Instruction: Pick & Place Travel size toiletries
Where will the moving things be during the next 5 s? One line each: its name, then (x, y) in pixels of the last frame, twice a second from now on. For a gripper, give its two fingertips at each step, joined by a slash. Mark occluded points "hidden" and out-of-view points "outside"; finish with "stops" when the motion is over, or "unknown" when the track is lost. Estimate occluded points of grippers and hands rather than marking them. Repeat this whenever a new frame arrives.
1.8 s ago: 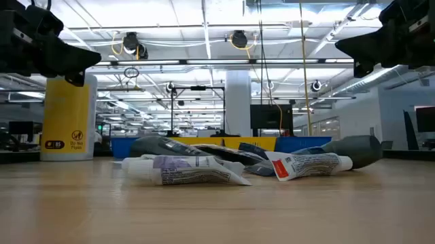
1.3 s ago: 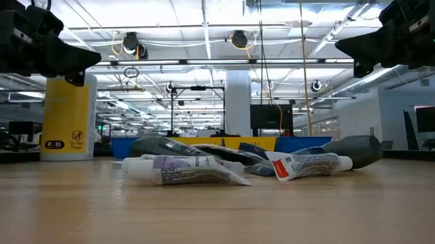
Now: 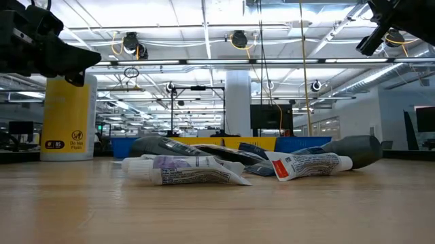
small dark blue tube: (256, 151) (256, 151) (256, 151) (256, 151) (256, 151) (256, 151) (251, 135) (244, 116) (238, 100) (247, 106) (247, 129)
robot's left gripper: (101, 58)/(101, 57) (101, 58)/(101, 57) (101, 57)/(101, 56) (102, 53)/(101, 53) (102, 53)/(101, 53) (105, 55)/(105, 55) (106, 58)/(106, 58) (111, 58)/(111, 58) (130, 69)/(129, 69) (157, 88)/(157, 88) (193, 101)/(193, 101)
robot's right gripper: outside (342, 12)/(341, 13) (308, 38)/(308, 39) (276, 46)/(276, 47) (259, 92)/(259, 92) (264, 137)/(262, 138) (271, 168)/(269, 165) (261, 140)/(260, 139) (237, 106)/(239, 105) (248, 112)/(249, 110) (250, 137)/(251, 134)

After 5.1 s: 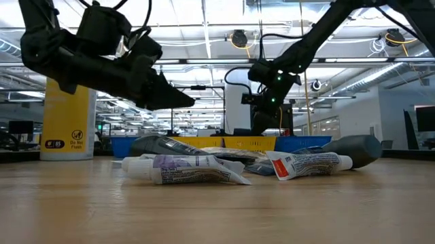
robot's left gripper: (195, 104)/(195, 104) (194, 105)/(194, 105) (194, 106)/(194, 106) (193, 108)/(193, 108) (193, 108)/(193, 108) (193, 108)/(193, 108) (204, 97)/(204, 96) (216, 94)/(215, 93) (203, 134)/(210, 125) (206, 161)/(209, 154) (210, 150)/(210, 150)
robot's right gripper: (251, 138)/(252, 136) (251, 140)/(252, 137) (242, 114)/(245, 113) (271, 30)/(272, 33) (291, 2)/(288, 8) (285, 63)/(285, 63) (296, 106)/(295, 107) (310, 119)/(304, 119) (312, 104)/(307, 109) stops

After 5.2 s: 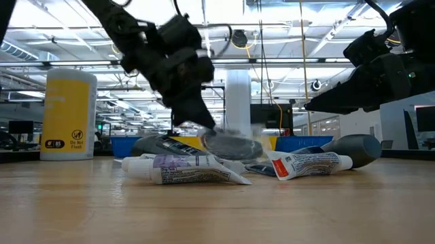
round black item in clear wrapper: (232, 145) (203, 108) (194, 120) (197, 133) (196, 138) (194, 141) (196, 140) (196, 139) hidden hidden hidden
robot's left gripper: (212, 125)/(212, 125) (193, 90)/(193, 90) (188, 105)/(188, 105) (188, 129)/(188, 129) (189, 125)/(189, 125) (189, 130)/(189, 131) (189, 127)/(189, 127) (190, 129)/(190, 129) (189, 135)/(188, 138) (186, 126)/(187, 131) (207, 102)/(205, 100)

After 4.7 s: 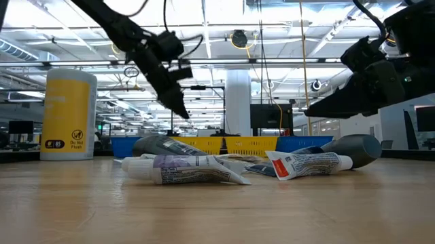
dark gray bottle with label: (170, 150) (170, 150) (170, 150) (170, 150) (170, 150) (175, 145) (190, 143) (202, 150) (209, 150) stops
flat light plastic packet: (239, 159) (239, 159) (239, 159) (239, 159) (239, 159) (240, 159) (248, 158) (262, 159) stops
robot's left gripper: (188, 114)/(190, 118) (217, 107)/(212, 105) (199, 135)/(196, 133) (211, 123)/(208, 122) (188, 147)/(170, 143) (181, 159)/(166, 166) (189, 113)/(185, 117) (214, 96)/(218, 98) (202, 128)/(209, 129) (203, 136)/(220, 137) (199, 147)/(218, 148)

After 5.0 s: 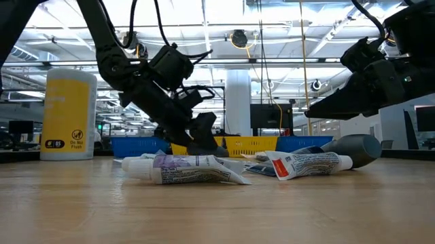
dark gray bottle with label: (207, 150) (208, 150) (207, 149) (199, 149) (198, 148) (198, 148) (199, 148) (189, 128) (160, 113) (144, 116) (141, 123)
robot's left gripper: (199, 147)/(218, 148) (202, 154)/(219, 151) (204, 154)/(213, 154) (194, 122)/(203, 124) (184, 109)/(190, 109) (196, 144)/(212, 143) (199, 153)/(210, 153) (198, 134)/(207, 135) (153, 106)/(160, 112) (141, 115)/(146, 122) (144, 119)/(147, 123)

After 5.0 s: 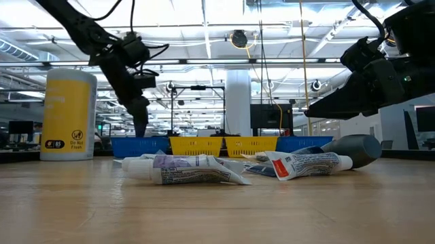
dark gray bottle with label: (141, 123) (141, 138) (133, 139) (129, 144) hidden hidden hidden hidden hidden hidden hidden
robot's left gripper: (144, 119)/(147, 123) (143, 133)/(148, 138) (140, 132)/(150, 139) (137, 116)/(148, 121) (122, 122)/(125, 124) (179, 113)/(180, 113) (194, 109)/(195, 109) (171, 134)/(172, 134) (183, 148)/(184, 147) (187, 144)/(189, 143) (188, 144)/(189, 143)
robot's right gripper: (309, 109)/(306, 114) (309, 109)/(306, 114) (309, 110)/(306, 115) (309, 110)/(306, 115) (308, 110)/(306, 115) (308, 109)/(306, 114) (301, 119)/(302, 125) (307, 90)/(292, 105) (298, 91)/(279, 110) (343, 124)/(308, 131) (335, 163)/(311, 157)

